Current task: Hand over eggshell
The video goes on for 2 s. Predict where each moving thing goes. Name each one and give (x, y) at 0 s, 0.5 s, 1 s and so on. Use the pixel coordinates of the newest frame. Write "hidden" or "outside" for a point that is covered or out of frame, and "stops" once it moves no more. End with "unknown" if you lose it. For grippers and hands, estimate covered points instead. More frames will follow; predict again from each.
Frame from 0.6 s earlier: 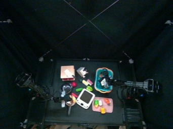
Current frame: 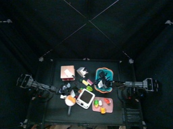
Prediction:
brown eggshell: (80, 91) (84, 86) (88, 82) (90, 80) (91, 80)
robot's left gripper: (78, 89) (83, 81) (86, 80) (88, 80) (89, 81)
robot's right gripper: (95, 83) (93, 83) (92, 82) (93, 80) (93, 80)

